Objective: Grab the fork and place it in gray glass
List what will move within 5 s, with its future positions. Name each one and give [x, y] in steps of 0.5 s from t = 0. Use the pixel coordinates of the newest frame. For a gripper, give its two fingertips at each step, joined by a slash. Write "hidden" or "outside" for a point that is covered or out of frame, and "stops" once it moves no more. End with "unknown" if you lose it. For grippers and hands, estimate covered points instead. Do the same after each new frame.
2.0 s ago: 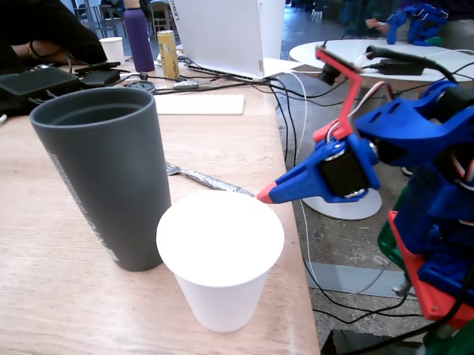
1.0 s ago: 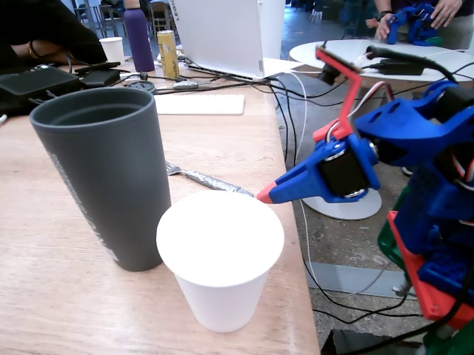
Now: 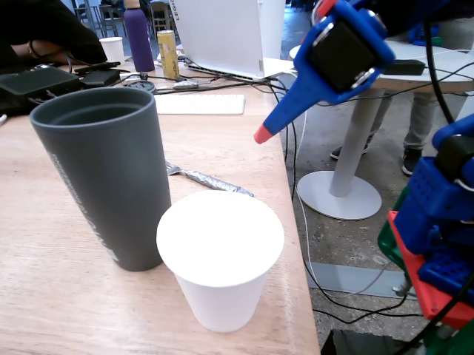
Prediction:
foil-wrapped fork: [208, 180] [208, 180] [208, 180] [208, 180] [208, 180] [208, 180] [208, 180] [208, 180] [209, 180] [210, 180] [206, 163]
gripper: [261, 135]/[261, 135] [238, 116]/[238, 116] [245, 106]/[245, 106] [198, 130]/[198, 130] [214, 140]/[214, 140] [214, 151]/[214, 151] [215, 166]/[187, 191] [212, 172]/[183, 196] [221, 178]/[193, 204] [220, 181]/[216, 185] [213, 163]/[209, 166]

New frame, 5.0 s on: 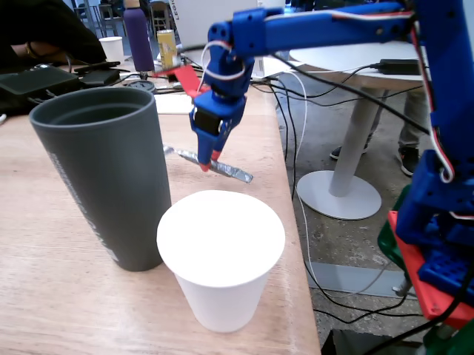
foil-wrapped fork: [206, 163] [206, 47] [142, 15] [65, 46] [33, 100] [49, 128] [64, 155] stops
gripper: [213, 163]/[209, 166] [219, 58]/[214, 59] outside outside [27, 100]/[19, 107] [32, 73]/outside [85, 3]/[19, 40] [217, 66]/[208, 97] [238, 125]/[238, 125] [265, 197]/[265, 197] [266, 198]/[266, 198]

